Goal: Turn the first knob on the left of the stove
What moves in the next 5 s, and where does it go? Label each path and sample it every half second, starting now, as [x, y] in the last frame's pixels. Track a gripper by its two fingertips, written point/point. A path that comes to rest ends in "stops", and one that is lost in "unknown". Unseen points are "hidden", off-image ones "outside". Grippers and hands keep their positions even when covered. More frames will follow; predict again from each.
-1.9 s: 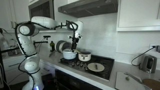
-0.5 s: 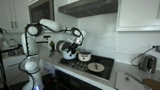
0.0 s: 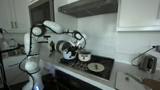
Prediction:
gripper: [70, 58]/[67, 54] [72, 60]/[68, 56] [74, 63]/[71, 59] [74, 62]/[70, 60] [74, 63]/[69, 61] [73, 63]/[69, 62] [72, 63]/[71, 63] [73, 63]/[71, 62] [74, 63]/[70, 62] [74, 63]/[70, 62] [73, 64]/[72, 63]

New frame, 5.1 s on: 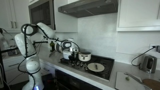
gripper: [73, 64]/[72, 63] [73, 64]/[72, 63] [73, 64]/[72, 63] [73, 64]/[72, 63] [74, 64]/[72, 64] [74, 64]/[73, 64] [74, 64]/[73, 64] [74, 64]/[73, 64] [74, 64]/[73, 63] [72, 65]/[70, 65] [69, 66]/[68, 66]

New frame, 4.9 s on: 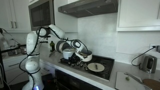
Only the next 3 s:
gripper: [70, 66]/[69, 66] [70, 65]/[69, 64] [70, 59]/[69, 58] [71, 54]/[70, 53] [72, 51]/[71, 50] [75, 49]/[74, 48] [76, 49]/[73, 48]

